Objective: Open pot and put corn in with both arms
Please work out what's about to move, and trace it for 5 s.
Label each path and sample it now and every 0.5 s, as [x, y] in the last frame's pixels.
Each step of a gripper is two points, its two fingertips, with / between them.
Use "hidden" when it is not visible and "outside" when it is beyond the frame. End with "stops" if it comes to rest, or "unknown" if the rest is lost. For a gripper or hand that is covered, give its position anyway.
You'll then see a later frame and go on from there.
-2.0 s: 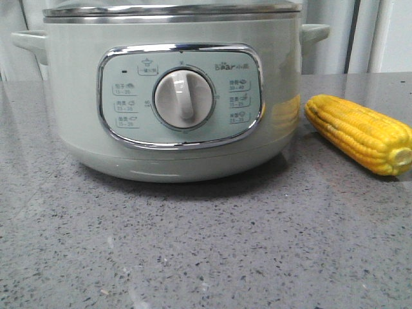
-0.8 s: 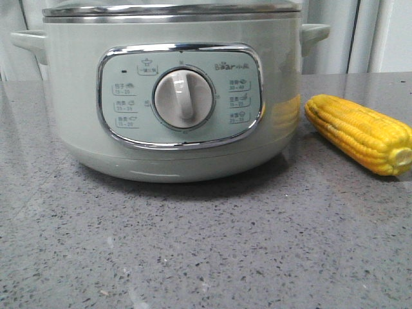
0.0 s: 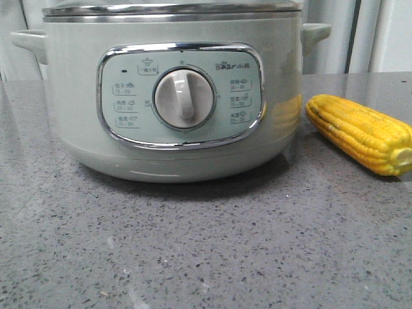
yellow corn cob: [360, 134] [360, 134] [360, 134] [360, 134] [360, 134] [360, 134] [360, 134] [355, 133] [339, 132] [339, 132] hidden
glass pot lid: [173, 6] [173, 6] [173, 6] [173, 6] [173, 6] [173, 6] [173, 6] [173, 6] [172, 5] [149, 9] [92, 27]
right gripper: outside outside outside outside outside outside outside [373, 124]/[411, 127] [334, 140]/[382, 147] [340, 140]/[382, 142] outside

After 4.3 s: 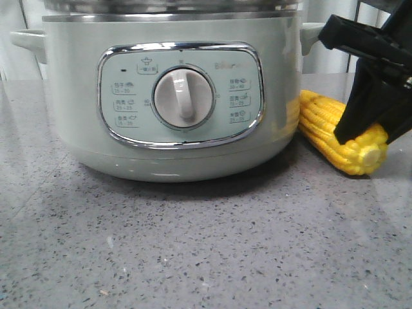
yellow corn cob: [339, 132] hidden hidden hidden hidden [216, 4] hidden hidden hidden hidden hidden
glass pot lid: [171, 2] [115, 20] [58, 38] [1, 57] [10, 106] [18, 154] [21, 154] stops
right gripper: [340, 140]/[382, 142] outside outside outside outside [214, 2]/[256, 4] [232, 9]/[257, 11] outside outside outside outside

